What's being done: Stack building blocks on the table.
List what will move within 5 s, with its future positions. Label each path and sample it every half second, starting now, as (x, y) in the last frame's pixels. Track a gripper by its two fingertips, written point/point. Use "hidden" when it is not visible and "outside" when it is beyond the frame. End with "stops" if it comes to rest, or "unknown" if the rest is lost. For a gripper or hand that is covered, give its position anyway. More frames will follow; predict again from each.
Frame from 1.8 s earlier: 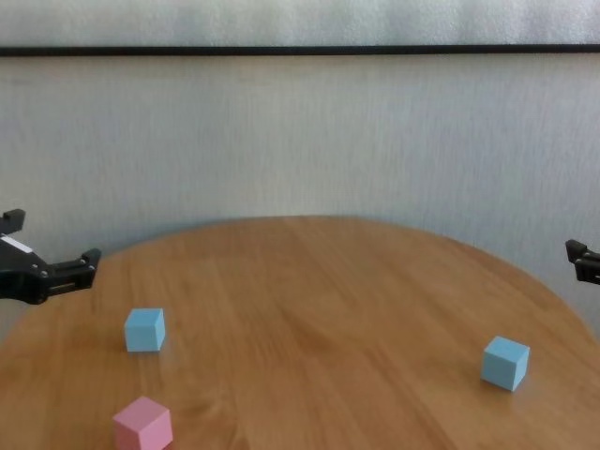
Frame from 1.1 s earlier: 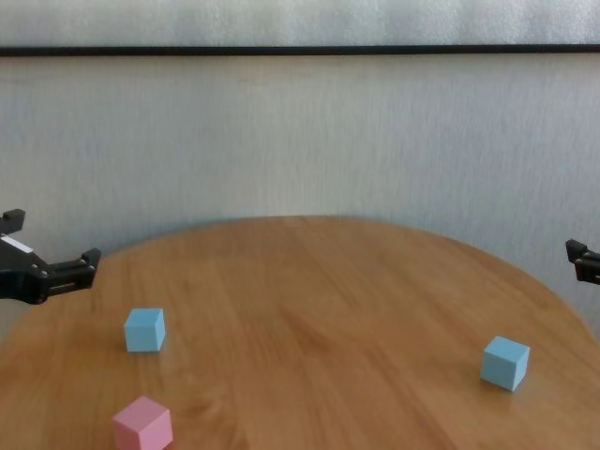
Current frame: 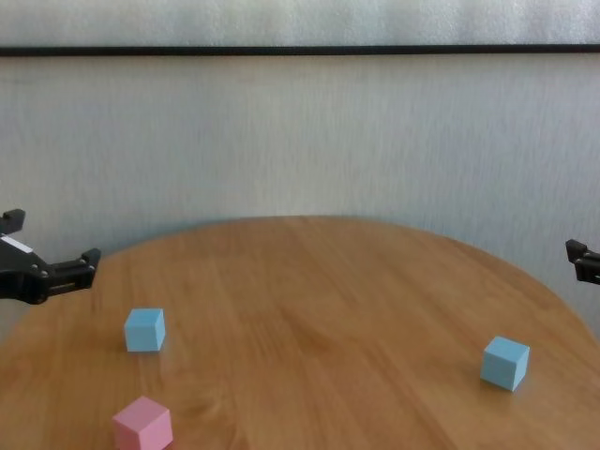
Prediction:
robot's left gripper: (21, 205)/(90, 243) (21, 205)/(90, 243) (21, 205)/(90, 243) (20, 206)/(90, 243) (13, 234)/(82, 271) (18, 265)/(84, 302) (61, 285)/(116, 328) (96, 323)/(138, 377) (104, 346)/(145, 398) (109, 346)/(155, 388) (119, 345)/(166, 385)

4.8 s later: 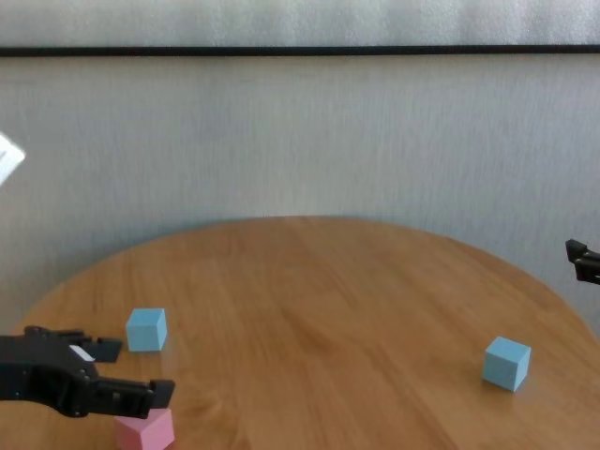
robot's left gripper: (117, 344)/(164, 384) (116, 350)/(165, 390) (108, 356)/(159, 393) (108, 353)/(160, 388) (117, 354)/(169, 390) (124, 365)/(177, 405) (125, 371)/(178, 411) (117, 377)/(172, 415) (112, 386)/(167, 423) (111, 389)/(165, 425) (119, 392)/(160, 419)

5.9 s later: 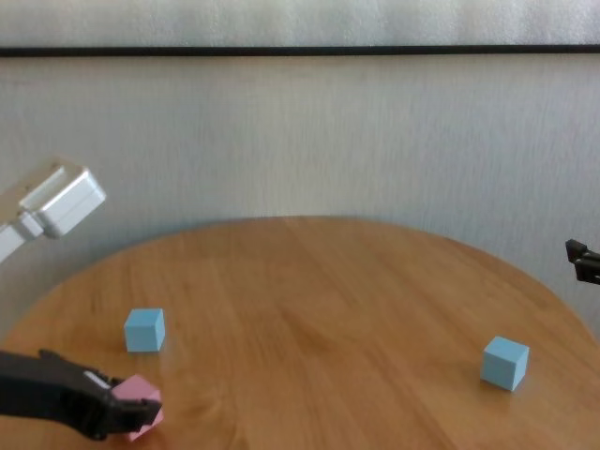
pink cube: (137, 408) (195, 359) (240, 336) (267, 352) (294, 368) (293, 373) (292, 378) stops
robot's left gripper: (135, 382)/(156, 399) (182, 340)/(202, 357) (234, 311)/(252, 329) (271, 324)/(289, 342) (294, 340)/(310, 360) (295, 342)/(311, 363) (295, 341)/(312, 362) (291, 337)/(316, 368) (277, 313)/(315, 357) (228, 217)/(280, 249) (115, 143)/(181, 163)

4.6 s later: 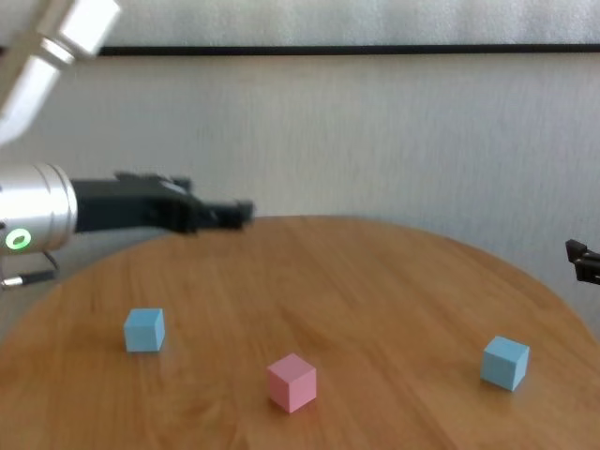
robot's left gripper: (210, 196)/(265, 224) (98, 138)/(166, 158) (63, 127)/(134, 154) (70, 131)/(140, 157) (72, 133)/(143, 157) stops
robot's right gripper: (564, 245)/outside (564, 245)/outside (556, 258)/outside (536, 309)/(597, 278) (512, 336)/(570, 309) (492, 348)/(543, 317) (482, 362)/(530, 329) (472, 367)/(518, 335) (469, 373)/(514, 341) (469, 373)/(512, 342) (473, 368)/(506, 345)

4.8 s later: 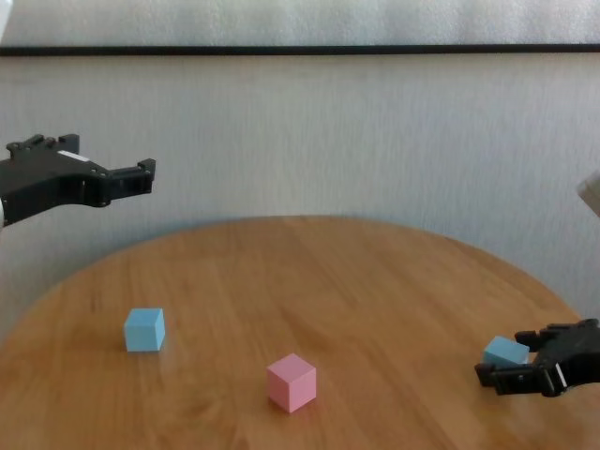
light blue cube: (505, 363) (505, 363) (476, 340) (354, 316) (314, 342) (307, 355) (297, 359) (293, 359) (286, 354) stops
robot's right gripper: (471, 371)/(509, 343) (476, 364)/(501, 346) (447, 340)/(465, 327) (354, 321)/(373, 306) (295, 341)/(315, 324) (283, 355)/(303, 338) (275, 361)/(296, 345) (268, 361)/(289, 345) (263, 356)/(284, 341) (262, 349)/(283, 335) (262, 350)/(283, 336)

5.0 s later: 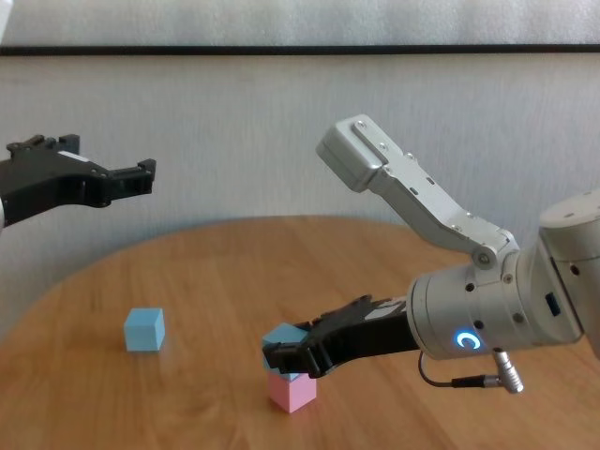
robot's left gripper: (75, 133)/(145, 157) (75, 133)/(145, 157) (75, 133)/(145, 157) (75, 133)/(145, 157) (75, 133)/(145, 157) (75, 134)/(145, 158) (92, 159)/(161, 179) (122, 204)/(192, 219) (117, 231)/(187, 246) (106, 255)/(176, 267) (106, 272)/(175, 282)
robot's right gripper: (262, 350)/(283, 336) (260, 352)/(284, 336) (252, 354)/(290, 329) (251, 318)/(305, 287) (281, 239)/(341, 212) (334, 197)/(395, 170) (342, 197)/(403, 169) (338, 198)/(399, 170) stops

